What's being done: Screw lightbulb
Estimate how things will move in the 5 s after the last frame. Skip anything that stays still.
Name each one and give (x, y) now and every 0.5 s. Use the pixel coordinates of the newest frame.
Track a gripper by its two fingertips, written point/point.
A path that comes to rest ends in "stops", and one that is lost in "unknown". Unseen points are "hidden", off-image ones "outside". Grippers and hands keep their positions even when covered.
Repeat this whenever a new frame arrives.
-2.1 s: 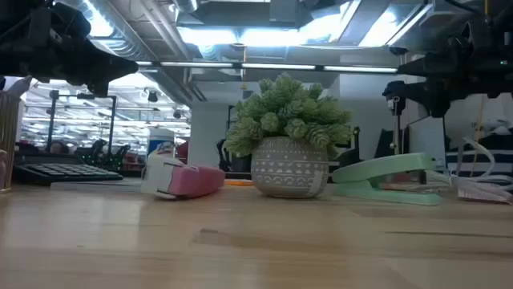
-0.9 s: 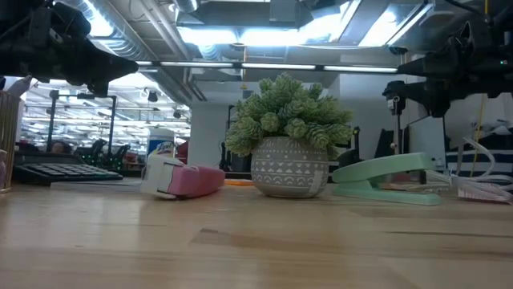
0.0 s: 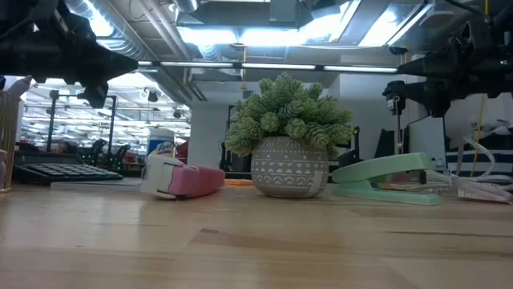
gold wire utensil basket: (8, 140) (8, 140) (8, 140) (8, 140) (8, 140) (8, 140) (8, 140) (11, 141) (17, 142) (21, 142) (27, 142)
robot's left gripper: (140, 67)/(140, 67) (132, 27)/(132, 26) outside outside outside outside outside outside outside outside outside

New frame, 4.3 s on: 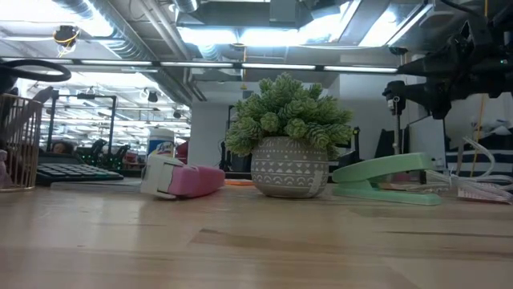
gold wire utensil basket: (19, 142) (25, 142) (30, 141) stops
black calculator: (67, 173) (70, 173) (73, 173) (75, 173) stops
robot's left gripper: outside outside outside outside outside outside outside outside outside outside (174, 73)/(167, 50)

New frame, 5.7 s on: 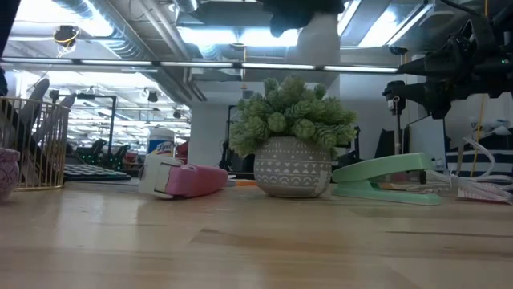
white light bulb: (317, 50) (345, 11) (359, 34) hidden hidden hidden hidden hidden hidden hidden hidden
succulent in patterned gray pot: (293, 138) (293, 138) (293, 138) (294, 138) (295, 137) (296, 136) (296, 136) (297, 136) (315, 129) stops
robot's left gripper: (338, 21)/(343, 10) outside (368, 10)/(375, 10) (357, 26)/(361, 34) (359, 69)/(358, 81) (353, 141)/(347, 153) (342, 157)/(334, 169) (346, 152)/(335, 171) (351, 120)/(356, 137) (351, 112)/(370, 97) (337, 149)/(357, 134)
robot's right gripper: (399, 75)/(394, 95) (399, 75)/(394, 94) (399, 75)/(394, 94) (403, 70)/(395, 93) (401, 63)/(394, 92) (397, 68)/(394, 95) (397, 71)/(394, 98) stops

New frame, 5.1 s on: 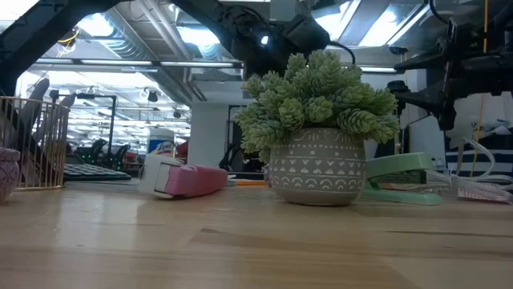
bundled white power cord: (469, 179) (469, 179) (469, 179) (469, 179) (471, 179) (476, 179) (471, 178) (462, 176) (458, 176) stops
robot's left gripper: (333, 153)/(354, 138) (321, 171)/(344, 157) (335, 177)/(355, 162) (332, 172)/(352, 161) (341, 169)/(361, 158) (339, 170)/(359, 160) (338, 172)/(358, 163) (324, 178)/(344, 171) (315, 167)/(336, 158) (299, 171)/(319, 165) (296, 166)/(316, 161)
robot's right gripper: (395, 74)/(394, 101) (394, 75)/(394, 102) (394, 78)/(394, 105) (390, 92)/(392, 118) (385, 124)/(395, 146) (384, 160)/(400, 177) (367, 160)/(384, 178) (348, 156)/(363, 174) (350, 156)/(364, 176) (350, 160)/(365, 178) (345, 169)/(361, 186)

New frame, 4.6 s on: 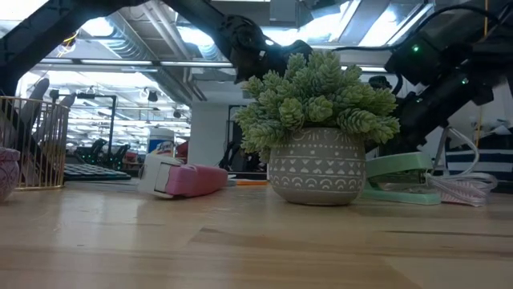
robot's left gripper: (297, 171)/(317, 166) (302, 161)/(322, 155) (296, 150)/(314, 145) (300, 145)/(318, 140) (308, 156)/(327, 152) (319, 168)/(337, 163) (320, 181)/(338, 178) (322, 187)/(339, 186) (330, 172)/(342, 168) (343, 120)/(355, 111) (365, 59)/(375, 46)
robot's right gripper: (349, 162)/(364, 179) (344, 171)/(360, 188) (335, 158)/(347, 177) (336, 116)/(342, 141) (349, 80)/(351, 107) (355, 60)/(355, 88) (355, 59)/(355, 87) (355, 50)/(354, 79) (372, 20)/(366, 50) (389, 26)/(386, 52) (389, 41)/(392, 63)

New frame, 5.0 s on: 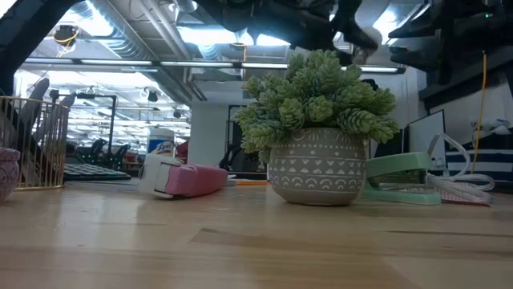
white light bulb: (366, 44) (359, 20) (351, 44) (349, 51) hidden hidden hidden hidden hidden hidden hidden
robot's left gripper: (365, 59)/(375, 46) (360, 39)/(370, 29) (357, 52)/(366, 44) (353, 49)/(363, 41) (353, 38)/(362, 29) (364, 46)/(373, 38) (364, 61)/(374, 54) (370, 74)/(380, 68) (373, 75)/(383, 68) (374, 77)/(385, 71) (375, 80)/(386, 74)
robot's right gripper: (389, 41)/(392, 63) (394, 50)/(403, 67) (390, 54)/(401, 67) (382, 48)/(397, 57) (377, 50)/(391, 60) (376, 47)/(390, 57) (376, 60)/(392, 68) (377, 61)/(392, 68) (382, 46)/(395, 56) (384, 25)/(393, 39) (368, 21)/(378, 35)

